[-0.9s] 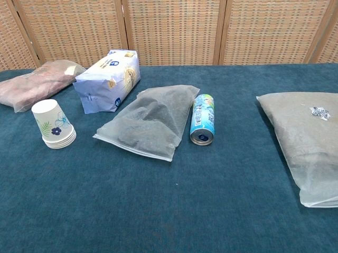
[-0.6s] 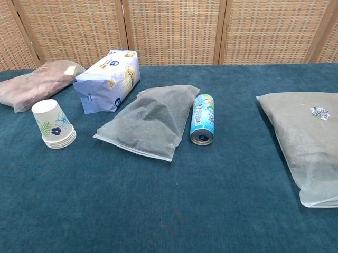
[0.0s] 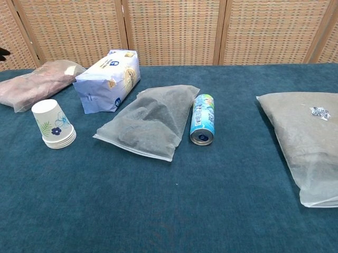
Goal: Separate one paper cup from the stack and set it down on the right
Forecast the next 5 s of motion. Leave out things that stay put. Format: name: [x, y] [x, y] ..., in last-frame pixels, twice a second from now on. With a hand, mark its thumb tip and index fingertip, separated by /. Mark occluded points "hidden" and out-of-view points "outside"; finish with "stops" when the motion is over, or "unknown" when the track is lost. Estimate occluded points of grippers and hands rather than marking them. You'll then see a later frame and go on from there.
white floral paper cups (outer part of stack): [53, 122] [54, 122] [52, 120] [53, 105] [79, 66] [174, 59] [212, 60] [236, 60] stops
white floral paper cups (inner part of stack): [55, 126] [56, 126] [55, 125] [58, 111] [90, 71] [186, 61] [224, 61] [248, 62] [248, 63] [250, 62] [249, 61]
left robot hand: [0, 92]/[11, 53] [48, 125]/[66, 92] [48, 128]/[59, 105] [51, 112]/[55, 91] [74, 69]/[76, 49] [170, 56]/[158, 41] [209, 57]/[195, 43] [233, 57]/[218, 45] [232, 59]/[218, 47] [234, 58]/[220, 47] [234, 56]/[219, 46]
right robot hand: outside outside outside outside outside outside outside [284, 61]/[267, 28] [279, 52]/[269, 30] [276, 49]/[271, 35] [273, 50]/[269, 40]

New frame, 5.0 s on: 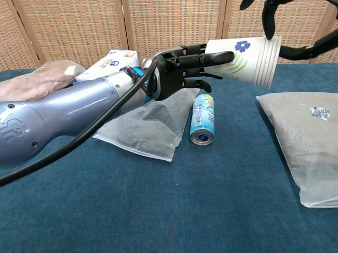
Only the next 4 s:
white floral paper cups (outer part of stack): [237, 60] [236, 59] [236, 59] [207, 55] [149, 52] [71, 76] [38, 108] [44, 126] [44, 126]
white floral paper cups (inner part of stack): [249, 61] [248, 60] [249, 60] [270, 64] [292, 74] [294, 110] [288, 143] [286, 161] [281, 190]
left robot hand: [234, 56]/[219, 46] [233, 56]/[219, 46] [234, 56]/[219, 46] [202, 52]/[188, 44] [143, 52]/[137, 33] [65, 79]/[72, 58] [32, 113]/[45, 90] [24, 115]/[44, 65] outside
right robot hand: [273, 50]/[269, 40] [271, 50]/[265, 42] [271, 49]/[265, 42] [295, 49]/[288, 42] [316, 59]/[308, 54] [306, 98]/[298, 98] [303, 123]/[257, 118] [302, 93]/[233, 51] outside

